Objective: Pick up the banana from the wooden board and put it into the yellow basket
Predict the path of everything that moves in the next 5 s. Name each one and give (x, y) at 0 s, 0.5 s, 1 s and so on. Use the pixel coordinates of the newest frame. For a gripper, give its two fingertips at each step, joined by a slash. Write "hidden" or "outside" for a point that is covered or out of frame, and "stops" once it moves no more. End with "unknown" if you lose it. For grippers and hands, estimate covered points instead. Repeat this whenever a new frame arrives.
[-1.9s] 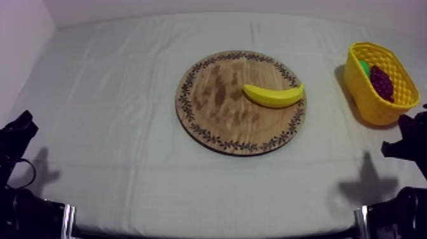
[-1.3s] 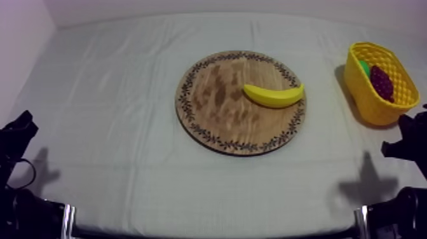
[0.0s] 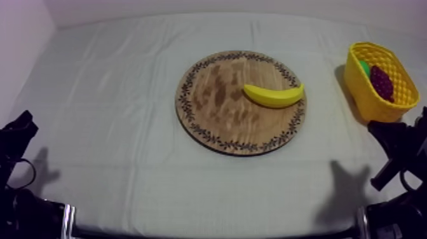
yellow banana: (274, 97) (274, 97) (274, 97) (274, 97) (274, 97) (274, 97) (274, 97) (274, 97) (274, 97) (270, 96) (276, 77)
robot's right gripper: (373, 123)/(373, 123) (362, 90)/(362, 90) (340, 46)/(340, 46) (317, 35)/(317, 35) (308, 46)/(315, 14) (303, 65)/(310, 26) (291, 102)/(297, 66) (277, 114)/(283, 80) (271, 115)/(277, 87) (267, 105)/(271, 92) (272, 85)/(276, 72)

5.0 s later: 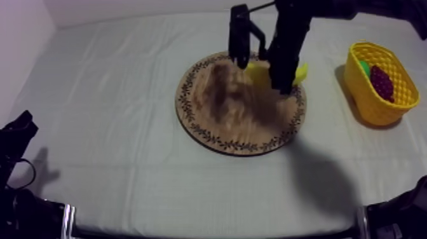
yellow banana: (276, 77) (290, 41) (300, 32) (356, 35) (396, 46) (401, 59) (392, 78) (384, 82) (378, 84) stops
robot's right gripper: (272, 85)/(276, 72) (289, 51)/(293, 36) (300, 41)/(306, 25) (346, 32)/(356, 22) (392, 42)/(403, 38) (390, 50)/(402, 48) (379, 71)/(392, 70) (367, 75)/(396, 72) (374, 68)/(404, 65) (403, 48)/outside (426, 51)/outside

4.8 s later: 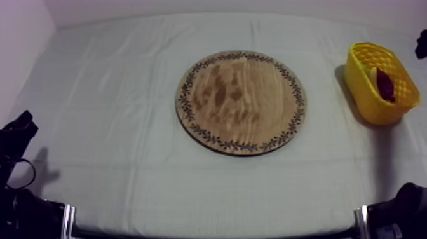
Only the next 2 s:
robot's right gripper: (418, 47)/outside outside (422, 84)/(423, 84) (407, 111)/(408, 111) (401, 117)/(402, 117)

